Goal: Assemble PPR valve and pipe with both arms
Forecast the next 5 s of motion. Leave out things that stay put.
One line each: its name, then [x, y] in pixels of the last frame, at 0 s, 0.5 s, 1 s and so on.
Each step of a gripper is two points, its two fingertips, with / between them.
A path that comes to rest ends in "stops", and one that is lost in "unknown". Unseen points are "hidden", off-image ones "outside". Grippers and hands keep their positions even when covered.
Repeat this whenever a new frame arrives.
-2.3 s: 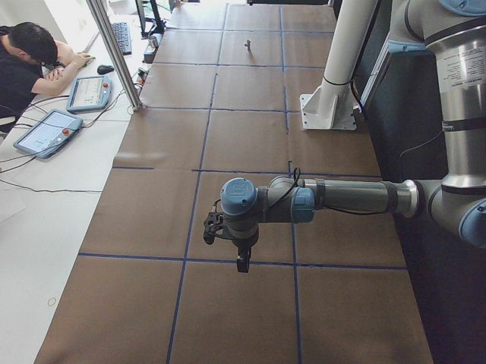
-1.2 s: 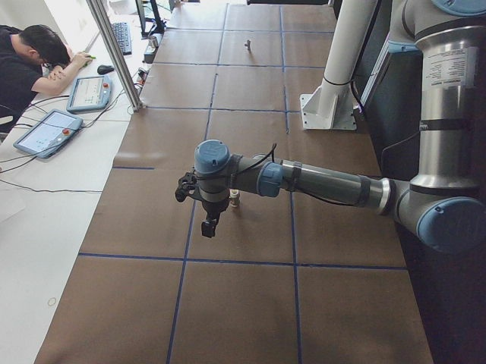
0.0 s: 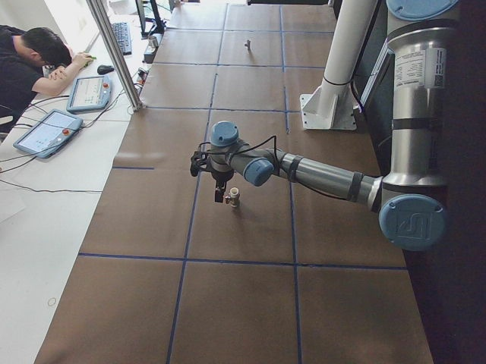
white and brass PPR valve: [234, 198] [234, 198] [234, 198] [234, 197] [233, 193] [236, 167] [242, 129] [238, 106] stops
robot's left gripper: [220, 201]/[224, 181] [228, 199]/[231, 180] [234, 202]/[237, 183] [235, 200]/[237, 187] [235, 195]/[236, 188] [234, 173]/[235, 166] [243, 126]/[243, 120] [241, 98]/[240, 93] [236, 97]/[236, 92] [239, 99]/[239, 95] [240, 100]/[239, 95]

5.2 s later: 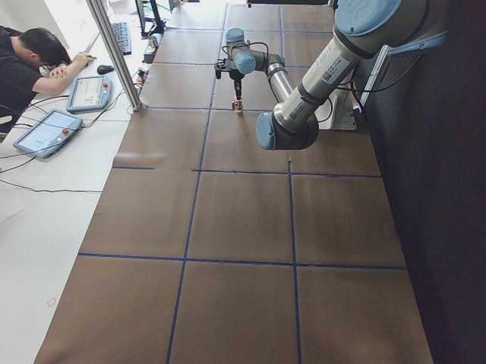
robot's left gripper: [240, 100]/[239, 95] [239, 101]/[238, 93] [238, 102]/[238, 90] [232, 124]/[235, 111] [210, 172]/[220, 156] [203, 240]/[215, 218] [220, 267]/[228, 240] [221, 260]/[228, 233] [223, 260]/[230, 233] [226, 263]/[233, 235] [226, 263]/[233, 235]
robot's right gripper: [251, 8]/[249, 2] [251, 8]/[249, 3] [251, 9]/[249, 3] [250, 9]/[249, 3] [248, 9]/[246, 3] [243, 7]/[240, 1] [241, 10]/[238, 5] [240, 25]/[239, 19] [246, 39]/[245, 33] [249, 44]/[247, 37] [249, 45]/[248, 39]

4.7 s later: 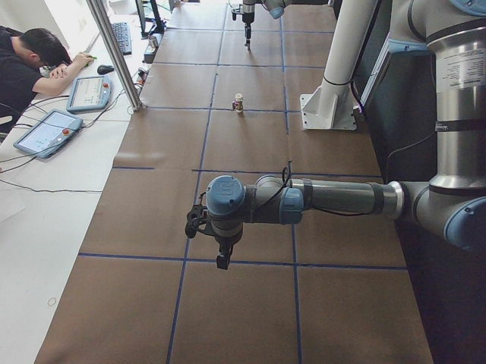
small metal pipe fitting: [248, 45] [248, 45] [246, 45] [241, 45] [237, 45] [236, 59] [235, 74] [235, 88] [236, 89] stops
robot's right gripper: [249, 44]/[248, 38] [249, 45]/[248, 41] [250, 45]/[249, 42] [248, 43]/[247, 41] [237, 45]/[239, 43] [234, 58]/[237, 56] [229, 79]/[233, 77] [233, 88]/[238, 85] [235, 88]/[239, 85] stops

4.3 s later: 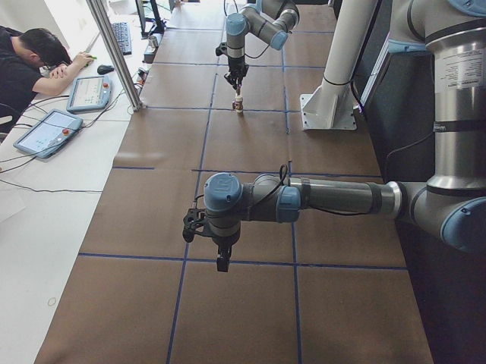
robot's right gripper: [237, 89]/[241, 86] [237, 90]/[241, 87] [238, 91]/[242, 88] [239, 91]/[243, 88] [239, 93]/[243, 90] [240, 93]/[244, 90] [238, 95]/[246, 88] [234, 92]/[245, 82] [224, 75]/[231, 65] [219, 43]/[222, 33] [235, 14]/[234, 6]

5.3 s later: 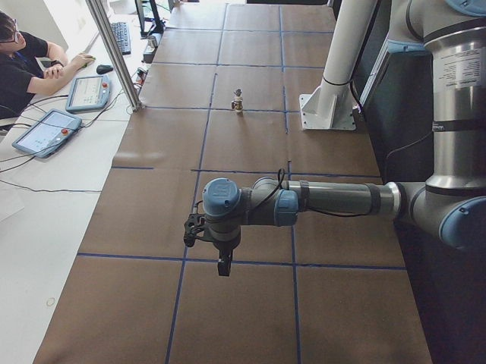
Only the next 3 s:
robot's left gripper: [228, 271]/[232, 243] [237, 279]/[239, 251] stops
robot's right gripper: [250, 3]/outside [259, 1]/outside stops

